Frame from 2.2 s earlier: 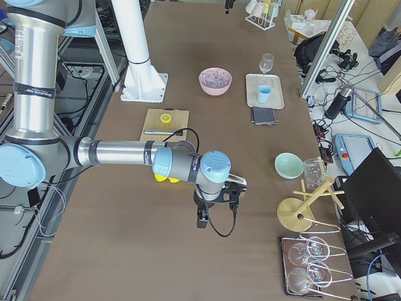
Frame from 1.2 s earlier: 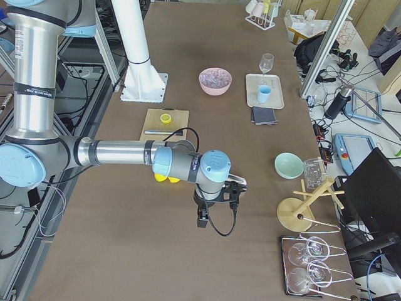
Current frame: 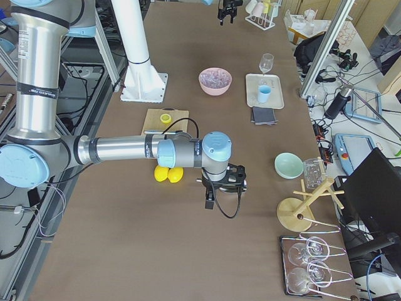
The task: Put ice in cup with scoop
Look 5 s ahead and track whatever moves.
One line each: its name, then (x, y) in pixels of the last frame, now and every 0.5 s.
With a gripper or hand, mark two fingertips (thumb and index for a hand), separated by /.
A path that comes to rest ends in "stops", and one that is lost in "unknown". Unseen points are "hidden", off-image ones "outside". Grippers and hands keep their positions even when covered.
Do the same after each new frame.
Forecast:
robot's left gripper: (229, 27)/(220, 29) (221, 48)/(209, 49) (221, 61)/(210, 60) (220, 72)/(207, 71) (218, 76)/(206, 76) stops
robot's right gripper: (212, 183)/(209, 204) (219, 167)/(216, 186) (217, 164)/(214, 181) (213, 164)/(210, 180) (209, 170)/(206, 187) (206, 172)/(204, 187) (205, 174)/(203, 187) (203, 178)/(202, 187) (202, 180)/(202, 187) (202, 182)/(201, 185) (200, 176)/(200, 180)

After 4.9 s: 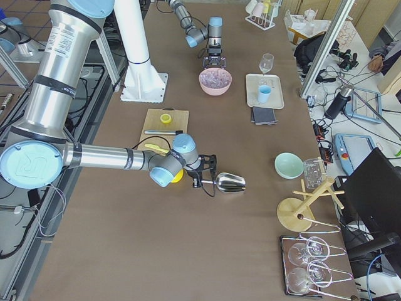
metal scoop: (226, 182) (232, 169) (234, 152) (233, 132) (229, 112) (220, 93) (214, 78) (214, 76) (215, 74) stops
robot's right gripper: (199, 178)/(199, 182) (205, 169)/(206, 173) (213, 165)/(214, 168) (215, 151)/(218, 154) (221, 121)/(225, 123) (215, 103)/(220, 103) (208, 95)/(212, 95) (208, 92)/(212, 92) (211, 83)/(215, 83) (213, 76)/(217, 76) (216, 72)/(220, 73)

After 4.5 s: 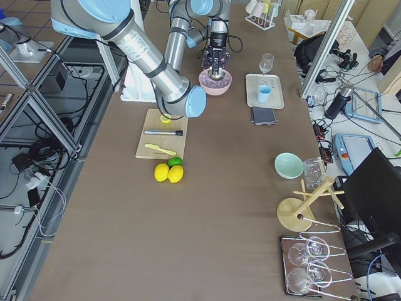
metal scoop: (216, 71) (217, 73) (218, 74) (215, 75) (212, 76) (212, 77) (213, 77) stops
robot's right gripper: (212, 76)/(216, 77) (216, 72)/(220, 73) (216, 75)/(219, 76) (212, 77)/(216, 78) (209, 79)/(213, 79) (209, 79)/(213, 79) (211, 80)/(215, 80) (211, 81)/(215, 82) (212, 86)/(216, 86) (213, 90)/(217, 90) (214, 94)/(217, 94)

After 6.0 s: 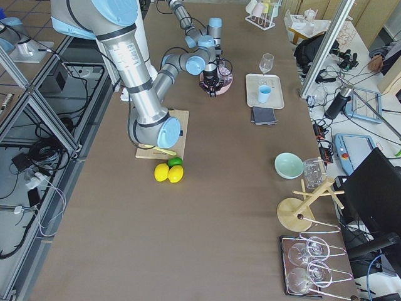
metal scoop: (214, 82) (214, 82) (215, 82) (217, 81) (224, 80) (235, 80) (250, 83) (260, 85) stops
bystander's hand: (372, 62)/(370, 68) (372, 62)/(370, 68) (372, 62)/(370, 68) (372, 62)/(370, 68) (372, 62)/(370, 68) (372, 62)/(370, 68) (372, 62)/(370, 68) (376, 59)/(373, 64) (385, 52)/(382, 57) (393, 45)/(390, 50) outside
robot's left gripper: (218, 79)/(205, 79) (218, 79)/(205, 79) (217, 78)/(205, 78) (216, 76)/(204, 76) (216, 76)/(204, 76) (216, 76)/(204, 76) (216, 76)/(204, 76) (218, 73)/(205, 73) (219, 70)/(207, 70) (220, 68)/(208, 68) (221, 65)/(209, 64)
robot's right gripper: (211, 97)/(215, 96) (212, 95)/(215, 95) (210, 97)/(213, 98) (211, 95)/(214, 96) (218, 95)/(222, 96) (229, 98)/(232, 99) (241, 99)/(244, 101) (248, 102)/(252, 103) (248, 101)/(251, 103) (249, 99)/(252, 101) (250, 98)/(253, 99)

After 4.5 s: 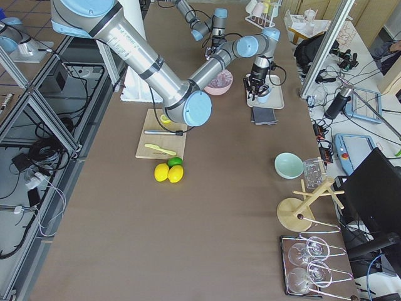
metal scoop: (260, 87) (260, 87) (261, 87) (260, 87) (260, 86) (259, 85) (252, 98) (246, 117) (241, 144) (236, 170) (234, 178)
robot's left gripper: (220, 68)/(208, 68) (221, 65)/(209, 65) (223, 53)/(211, 52) (229, 38)/(218, 38) (238, 7)/(230, 11) outside outside outside outside outside outside
robot's right gripper: (249, 99)/(252, 101) (250, 98)/(253, 99) (249, 98)/(253, 100) (250, 96)/(253, 97) (250, 95)/(254, 96) (249, 94)/(253, 95) (237, 103)/(240, 105) (224, 125)/(226, 127) (214, 150)/(214, 153) (208, 170)/(208, 174) (206, 177)/(206, 181)

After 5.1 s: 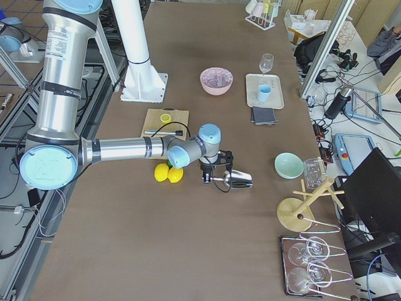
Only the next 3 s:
robot's right gripper: (206, 178)/(206, 182) (205, 180)/(205, 183) (205, 177)/(205, 183) (206, 169)/(206, 185) (204, 176)/(205, 194) (197, 191)/(198, 212) (190, 196)/(191, 219)

